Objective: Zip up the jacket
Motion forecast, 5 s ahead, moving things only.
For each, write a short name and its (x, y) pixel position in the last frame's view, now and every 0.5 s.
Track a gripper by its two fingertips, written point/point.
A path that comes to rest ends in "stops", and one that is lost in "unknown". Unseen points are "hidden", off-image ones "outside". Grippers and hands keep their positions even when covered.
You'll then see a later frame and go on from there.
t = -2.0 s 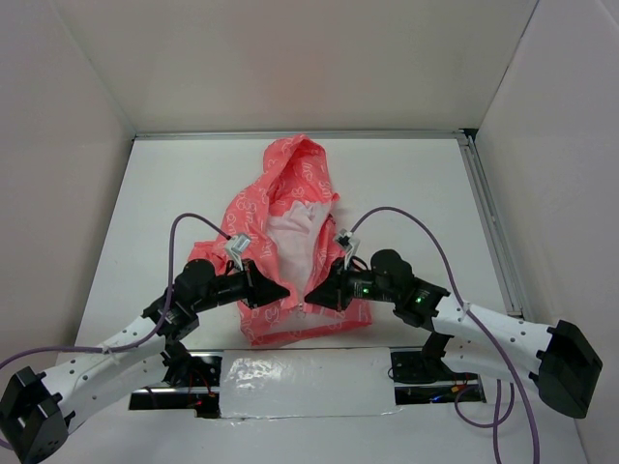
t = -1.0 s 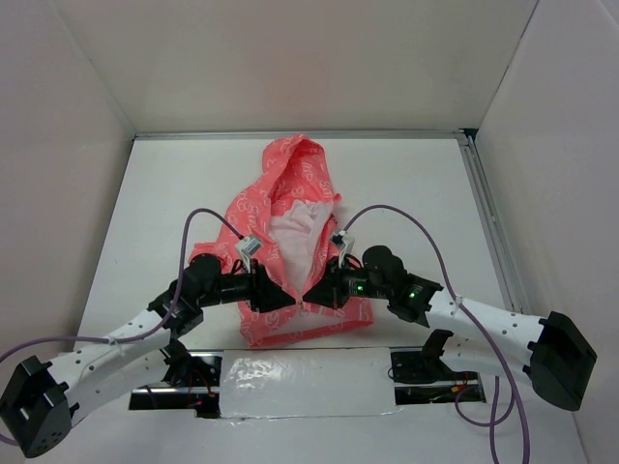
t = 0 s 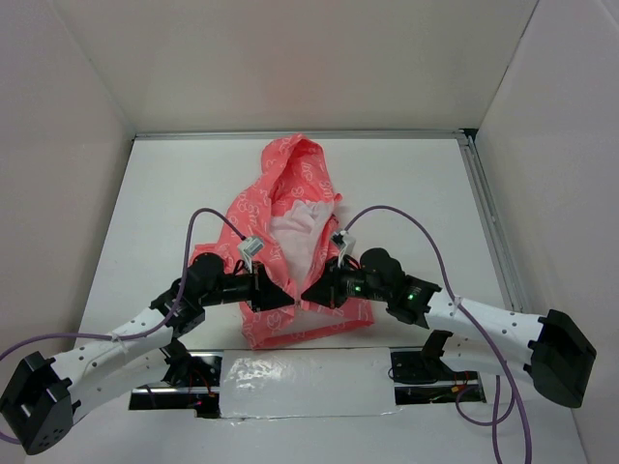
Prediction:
robot's left gripper: (294, 299)/(294, 299) (292, 299)/(292, 299) (291, 299)/(291, 299) (294, 296)/(294, 296) (298, 285)/(298, 285) (301, 280)/(301, 280) (301, 280)/(301, 280) (303, 276)/(303, 276) (302, 278)/(302, 278) (303, 282)/(303, 282) (303, 285)/(303, 285)
robot's right gripper: (302, 295)/(302, 295) (301, 292)/(301, 292) (302, 288)/(302, 288) (304, 282)/(304, 282) (317, 285)/(331, 279) (312, 298)/(329, 288) (301, 291)/(328, 279) (309, 283)/(338, 276) (315, 282)/(344, 272) (326, 261)/(356, 258) (317, 280)/(336, 273)

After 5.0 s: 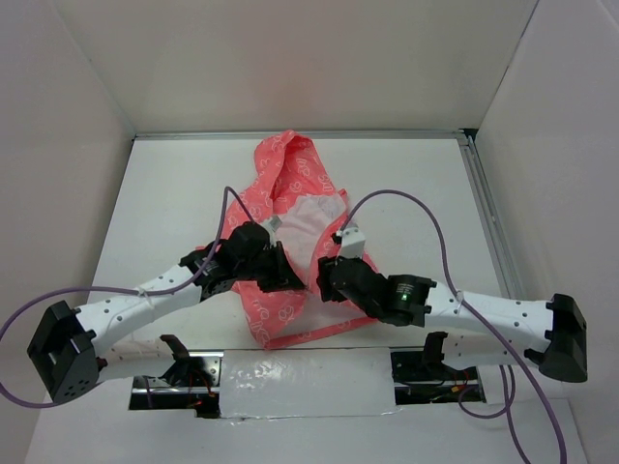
pink hooded jacket: (295, 249) (295, 249) (295, 249) (295, 249) (295, 250) (295, 250) (295, 251) (295, 251) (295, 254) (300, 261) (298, 265)
robot's left gripper: (303, 285)/(303, 285) (303, 284)/(303, 284) (304, 283)/(304, 283) (305, 281)/(305, 281) (305, 284)/(305, 284) (304, 285)/(304, 285) (302, 289)/(302, 289) (302, 291)/(302, 291) (308, 301)/(308, 301) (296, 325)/(296, 325) (287, 341)/(287, 341)
robot's right gripper: (317, 280)/(336, 273) (309, 311)/(321, 304) (304, 297)/(316, 293) (307, 292)/(311, 291) (313, 289)/(313, 289) (311, 286)/(311, 286) (309, 290)/(309, 290) (311, 287)/(311, 287) (316, 267)/(316, 267) (324, 220)/(324, 220) (333, 140)/(333, 140)

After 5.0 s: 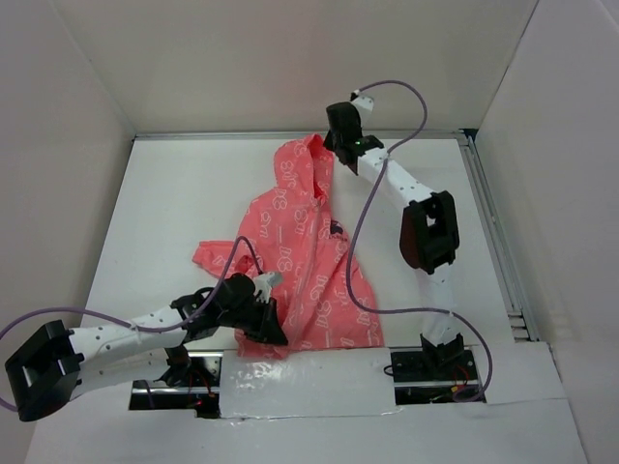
pink hooded jacket: (298, 265) (296, 266) (296, 266) (295, 266) (281, 269) (270, 273) (269, 274) (269, 274) (268, 274) (281, 233) (286, 231)
robot's left gripper: (287, 341)/(287, 341) (269, 318)/(294, 321) (236, 249)/(264, 237) (252, 237)/(252, 237) (245, 227)/(245, 227) (222, 251)/(222, 251) (221, 251)/(221, 251) (222, 250)/(222, 250) (227, 244)/(227, 244) (217, 188)/(217, 188) (232, 172)/(232, 172)
robot's right gripper: (333, 140)/(333, 140) (326, 156)/(355, 162) (356, 233)/(384, 242) (337, 246)/(337, 246) (314, 227)/(314, 227) (264, 279)/(290, 268) (316, 233)/(337, 233) (285, 245)/(306, 235) (271, 226)/(271, 226) (337, 179)/(337, 179) (358, 186)/(358, 186)

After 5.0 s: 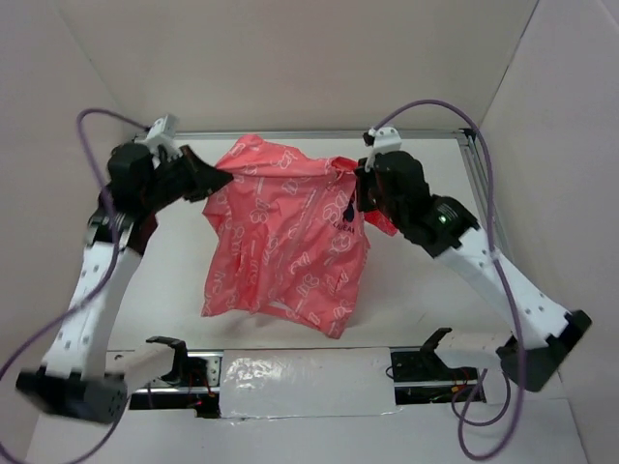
pink hooded jacket: (287, 230) (276, 237) (276, 237) (289, 228) (321, 233) (330, 235) (331, 234) (334, 234) (343, 231) (327, 227) (322, 237)
robot's left gripper: (229, 174)/(229, 174) (208, 189)/(233, 174) (253, 285)/(278, 280) (250, 290)/(276, 282) (241, 284)/(268, 273) (244, 288)/(260, 280) (263, 287)/(263, 287) (233, 268)/(259, 254) (250, 247)/(264, 239) (212, 208)/(212, 207) (189, 249)/(214, 231)
robot's right gripper: (358, 185)/(358, 185) (363, 208)/(396, 207) (349, 251)/(379, 248) (368, 216)/(368, 216) (377, 222)/(398, 221) (375, 269)/(406, 281) (360, 300)/(386, 308) (388, 291)/(388, 291) (402, 265)/(402, 265) (408, 272)/(408, 272) (406, 274)/(406, 274)

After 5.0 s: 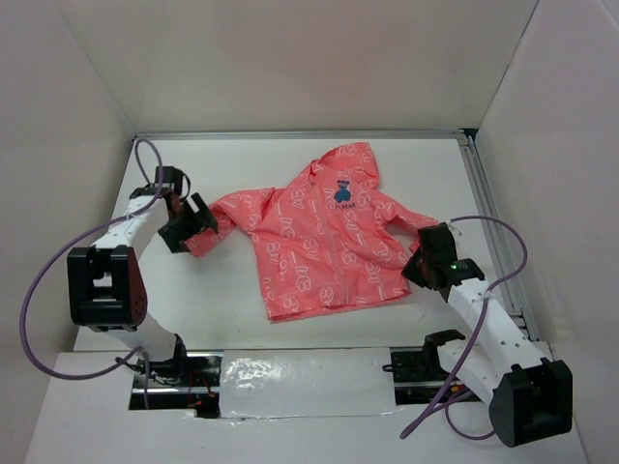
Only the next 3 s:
pink hooded jacket: (322, 237) (322, 237) (322, 237) (323, 221) (321, 230) stops
robot's left gripper: (189, 249)/(214, 232) (191, 219)/(206, 194) (217, 218)/(226, 202) (223, 166)/(223, 166) (189, 231)/(209, 212) (203, 210)/(229, 193) (214, 260)/(239, 249)
robot's right gripper: (406, 274)/(406, 274) (407, 277)/(407, 277) (406, 276)/(406, 276) (405, 274)/(405, 274) (393, 274)/(413, 287) (385, 254)/(414, 269) (399, 233)/(426, 250)

